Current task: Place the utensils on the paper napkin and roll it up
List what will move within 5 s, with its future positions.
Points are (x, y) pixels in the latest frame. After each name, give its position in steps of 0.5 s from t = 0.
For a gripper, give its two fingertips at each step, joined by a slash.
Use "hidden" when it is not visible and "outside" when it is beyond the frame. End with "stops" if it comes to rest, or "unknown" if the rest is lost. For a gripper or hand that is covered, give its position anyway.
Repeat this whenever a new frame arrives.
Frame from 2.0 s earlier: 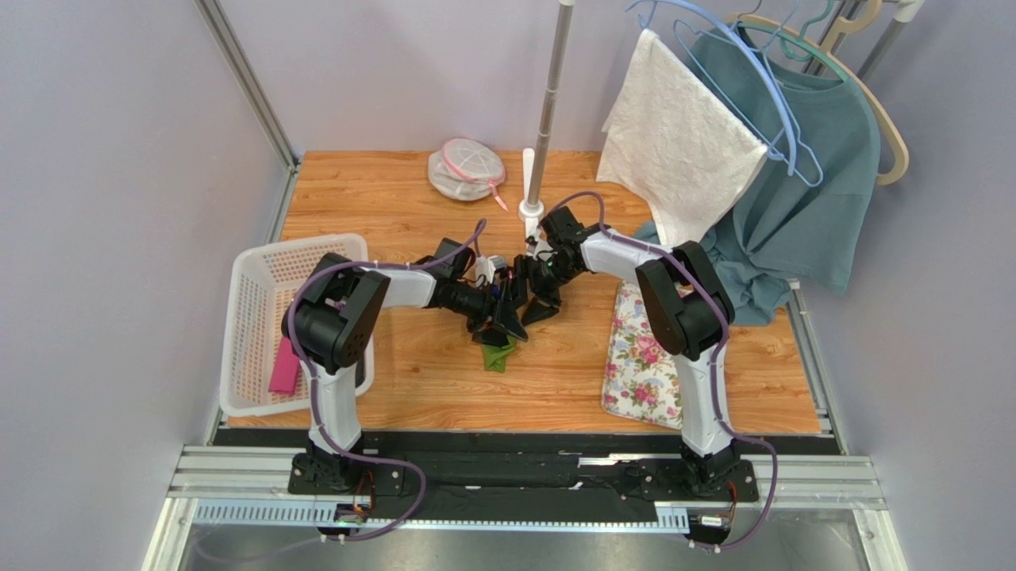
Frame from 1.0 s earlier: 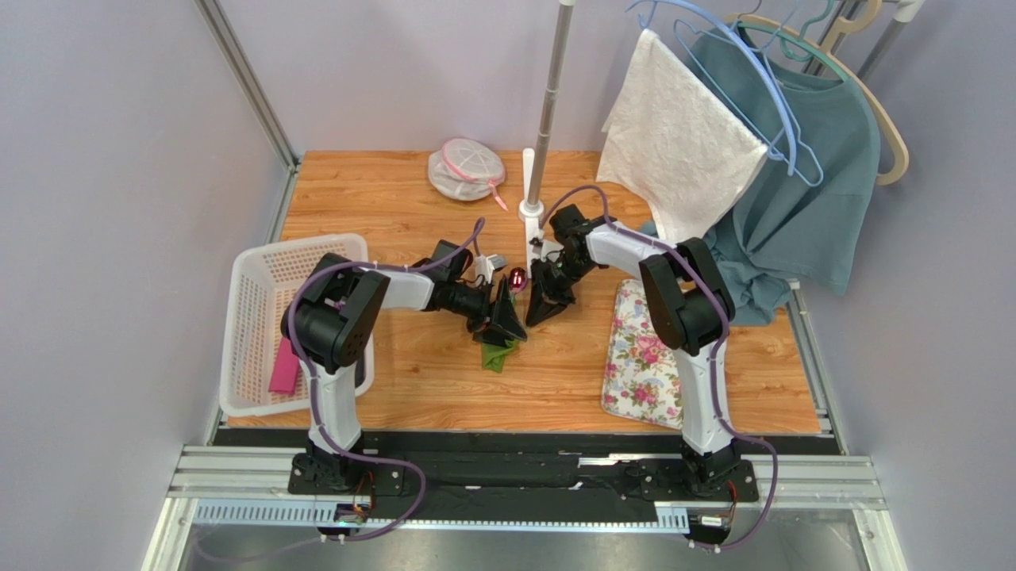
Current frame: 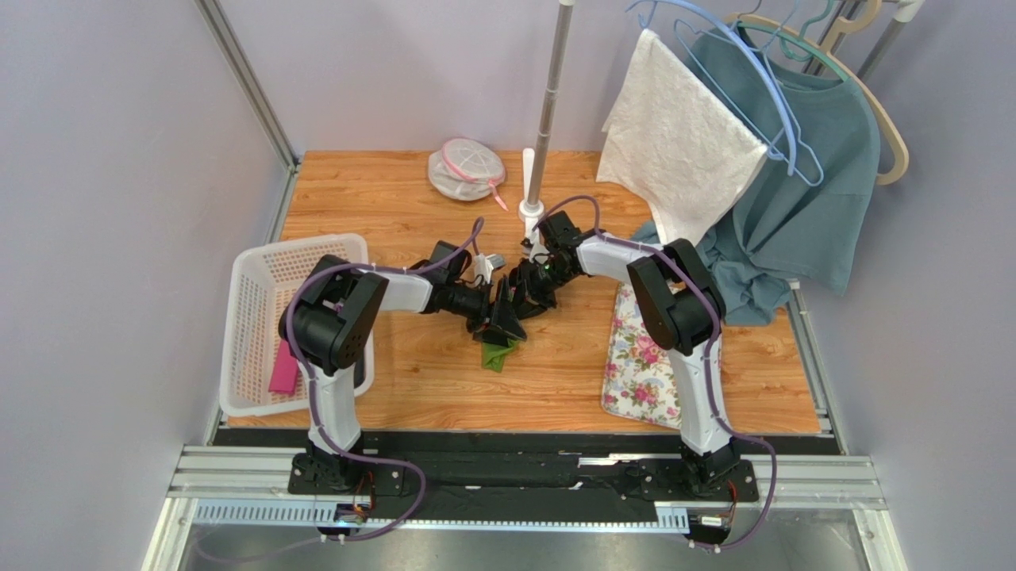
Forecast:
robot's left gripper: (512, 343)/(526, 336) (500, 310)/(508, 306) (502, 352)/(504, 351) (501, 356)/(501, 356) (503, 352)/(503, 352) (504, 350)/(504, 350) (502, 348)/(502, 348) stops
robot's right gripper: (507, 322)/(509, 322) (510, 323)/(511, 323) (510, 323)/(511, 323) (510, 321)/(510, 321) (499, 310)/(503, 310) (506, 333)/(509, 333) (521, 346)/(523, 346) (497, 341)/(499, 341) (499, 364)/(500, 364) (498, 347)/(499, 348) (494, 311)/(495, 312)

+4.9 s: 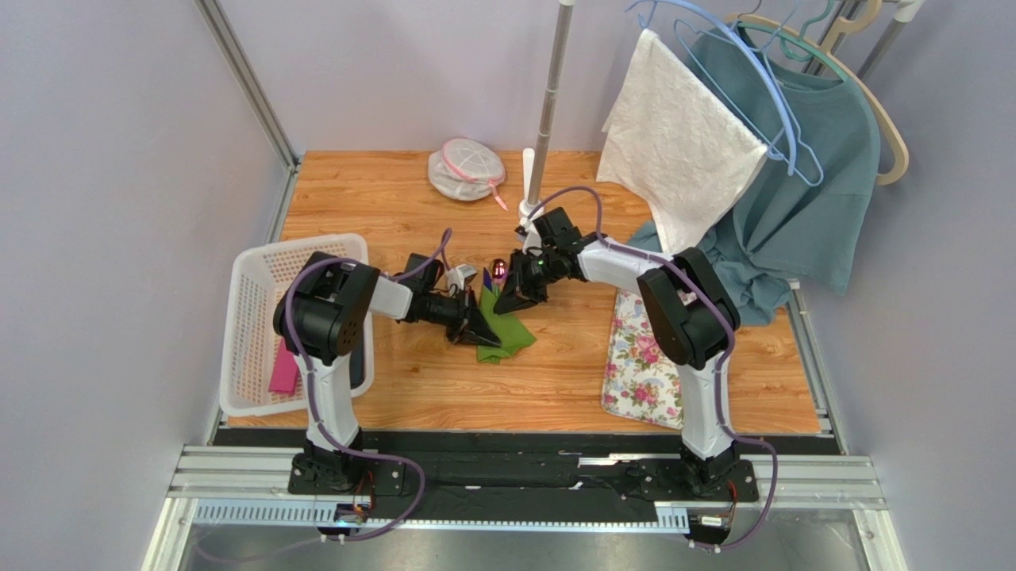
green paper napkin: (500, 327) (500, 327) (499, 325) (500, 325) (500, 325) (500, 325) (500, 325) (501, 321) (495, 313) (498, 297) (503, 267)
iridescent spoon: (495, 305) (495, 305) (495, 305) (497, 303) (497, 303) (497, 303) (497, 302) (495, 296) (490, 292) (488, 275) (486, 236)
dark blue knife: (489, 312) (489, 311) (489, 311) (489, 311) (489, 311) (489, 311) (489, 310) (489, 304) (489, 298) (490, 282) (491, 246)
robot's left gripper: (500, 342)/(500, 342) (499, 337)/(499, 336) (493, 346)/(493, 346) (493, 353)/(493, 353) (493, 353)/(493, 353) (493, 353)/(493, 353) (493, 352)/(493, 352) (478, 308)/(496, 308) (437, 259)/(466, 266) (412, 237)/(444, 243) (407, 235)/(431, 255)
robot's right gripper: (495, 311)/(496, 311) (494, 320)/(495, 320) (494, 320)/(495, 320) (494, 310)/(501, 312) (494, 291)/(510, 294) (494, 309)/(504, 309) (497, 309)/(497, 309) (497, 300)/(497, 300) (493, 291)/(493, 291) (492, 279)/(492, 279) (490, 240)/(490, 240)

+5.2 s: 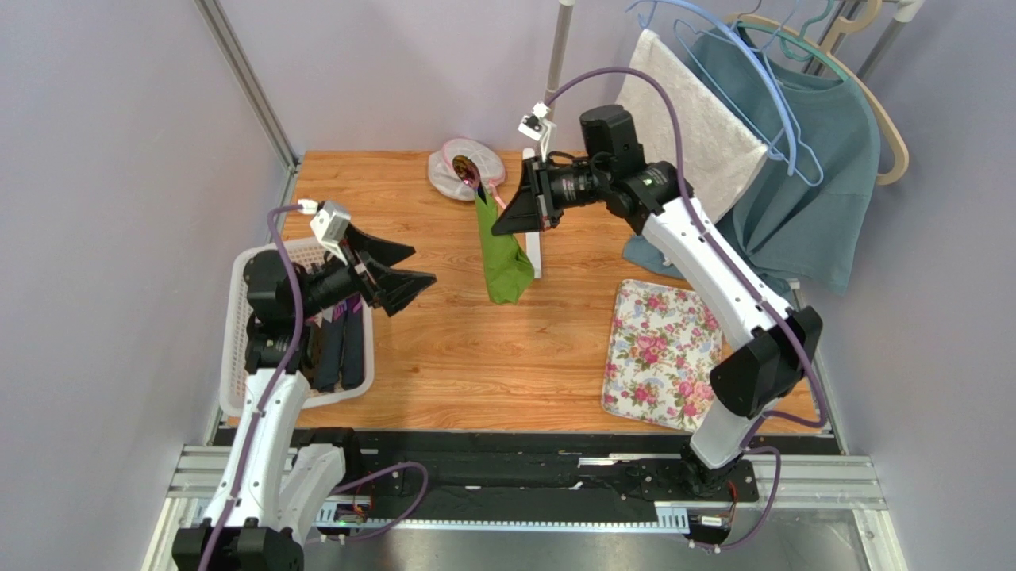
green paper napkin: (505, 255) (508, 281) (508, 315) (507, 324) (506, 326) (498, 323) (497, 312) (495, 306) (488, 305) (488, 303) (494, 288)
iridescent spoon: (486, 220) (486, 246) (483, 282) (479, 292) (478, 301) (474, 297) (470, 287) (474, 283) (478, 284) (478, 281) (479, 262)
dark blue knife: (491, 232) (490, 258) (488, 293) (483, 302) (473, 304) (471, 299) (465, 287) (469, 284) (474, 285) (475, 283) (475, 266)
robot's left gripper: (414, 249)/(435, 275) (446, 266)/(455, 310) (473, 270)/(472, 313) (492, 277)/(488, 307) (489, 302)/(489, 302) (483, 292)/(483, 292) (481, 281)/(481, 281) (485, 280)/(485, 280) (495, 281)/(495, 281) (495, 291)/(495, 291) (486, 245)/(486, 245)
robot's right gripper: (493, 231)/(493, 231) (494, 267)/(494, 267) (492, 295)/(492, 295) (486, 304)/(486, 304) (488, 305)/(488, 305) (512, 331)/(513, 289) (538, 326)/(540, 316) (527, 306)/(527, 306) (490, 319)/(490, 319) (475, 331)/(475, 331) (540, 259)/(555, 247)

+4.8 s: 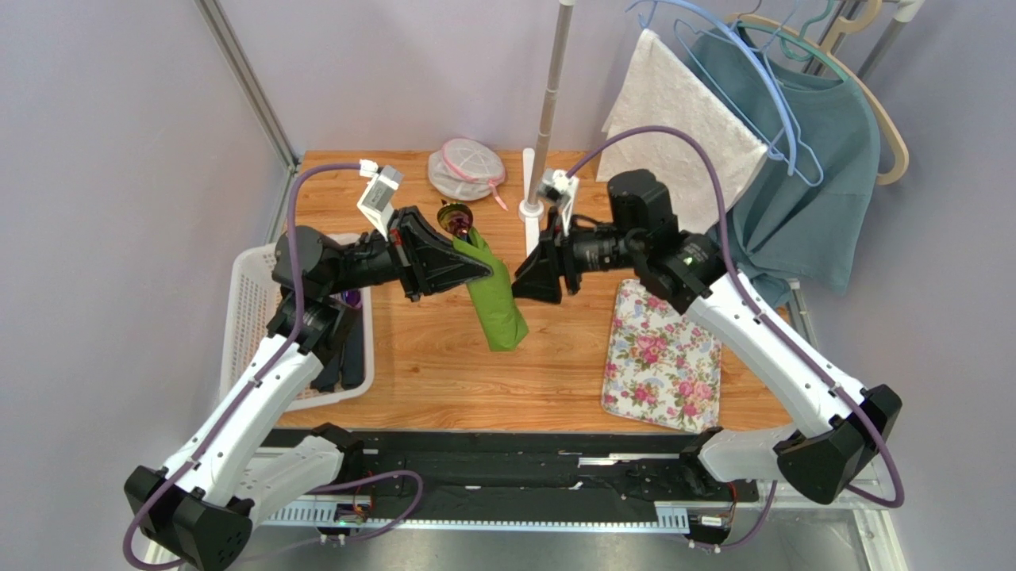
green paper napkin: (494, 293) (496, 279) (497, 269) (495, 266) (491, 268) (490, 246) (475, 235) (468, 238) stops
iridescent spoon: (479, 268) (479, 253) (479, 244) (478, 243) (475, 243) (478, 220) (468, 209) (460, 213) stops
dark blue knife: (475, 271) (476, 257) (477, 249) (476, 249) (473, 249) (477, 228) (465, 218) (457, 221) stops
robot's left gripper: (492, 265)/(492, 265) (486, 241)/(486, 241) (489, 239)/(489, 239) (490, 237)/(490, 237) (486, 236)/(486, 236) (462, 239)/(473, 243) (468, 240)/(474, 242) (475, 234)/(478, 235) (479, 242)/(480, 242) (474, 235)/(474, 235) (472, 234)/(472, 233)
robot's right gripper: (508, 291)/(515, 276) (538, 268)/(561, 248) (492, 286)/(514, 266) (483, 296)/(491, 285) (481, 294)/(481, 293) (481, 273)/(482, 272) (464, 267)/(464, 266) stops

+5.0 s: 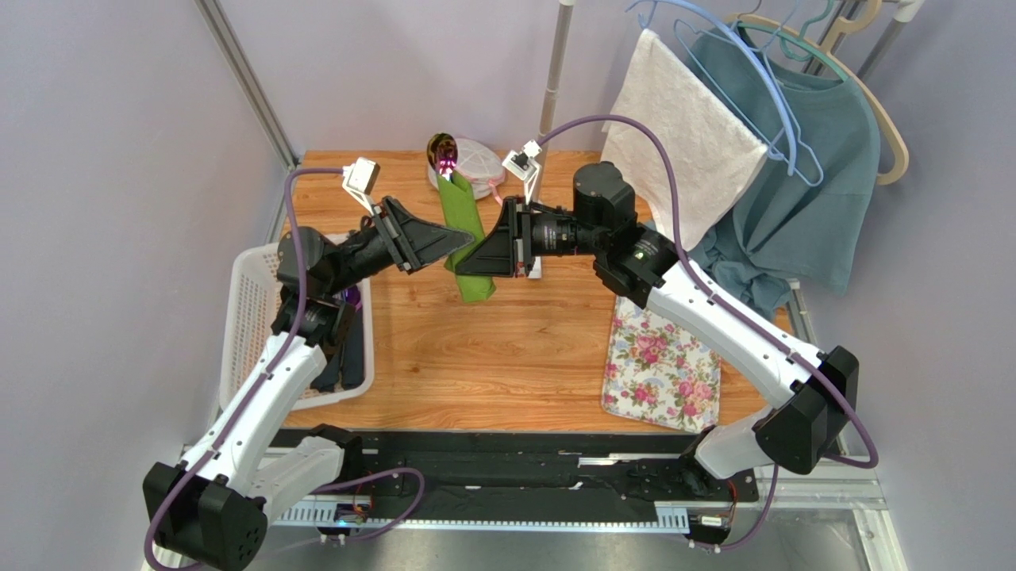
green paper napkin: (465, 238) (464, 243) (449, 249) (449, 251) (446, 249) (444, 253) (441, 255) (440, 252) (435, 252) (412, 255) (355, 261)
iridescent spoon: (459, 213) (463, 216) (454, 224) (454, 224) (454, 224) (450, 229) (446, 235) (444, 230) (438, 230) (418, 232) (360, 239)
dark blue knife: (454, 220) (451, 222) (437, 228) (437, 230) (433, 229) (431, 233) (430, 239) (427, 235) (422, 235) (400, 237) (343, 243)
robot's left gripper: (472, 234)/(472, 233) (470, 238)/(470, 238) (456, 244)/(456, 244) (455, 245)/(455, 245) (452, 243)/(452, 243) (450, 246)/(450, 246) (444, 251)/(448, 256) (448, 256)/(450, 260) (448, 258)/(449, 259) (431, 262)/(431, 262) (359, 262)/(359, 262)
robot's right gripper: (456, 268)/(457, 267) (455, 271)/(457, 269) (455, 280)/(464, 270) (446, 284)/(453, 274) (443, 293)/(448, 286) (446, 295)/(446, 295) (447, 302)/(447, 302) (445, 298)/(445, 298) (442, 297)/(442, 297) (434, 305)/(446, 289) (439, 306)/(456, 285)

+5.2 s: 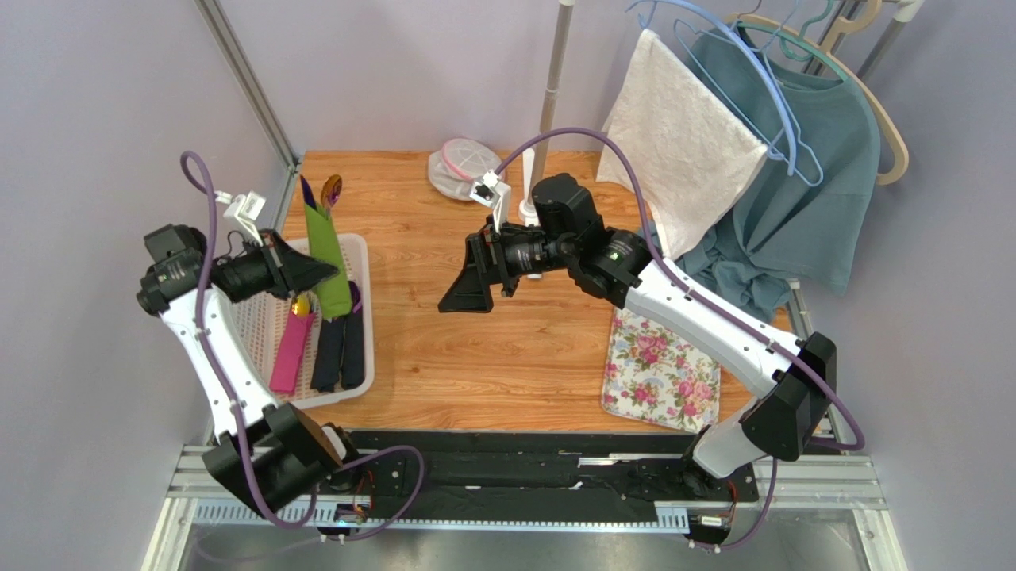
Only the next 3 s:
green paper napkin: (329, 263) (307, 292) (315, 320) (310, 333) (307, 341) stops
iridescent spoon: (333, 243) (313, 273) (322, 305) (318, 323) (315, 332) stops
dark blue knife: (317, 246) (300, 274) (310, 305) (307, 322) (305, 331) stops
robot's left gripper: (335, 267)/(335, 267) (312, 296)/(312, 296) (322, 322)/(322, 322) (316, 337)/(316, 337) (312, 348)/(312, 348) (318, 348)/(318, 348) (303, 350)/(314, 343)

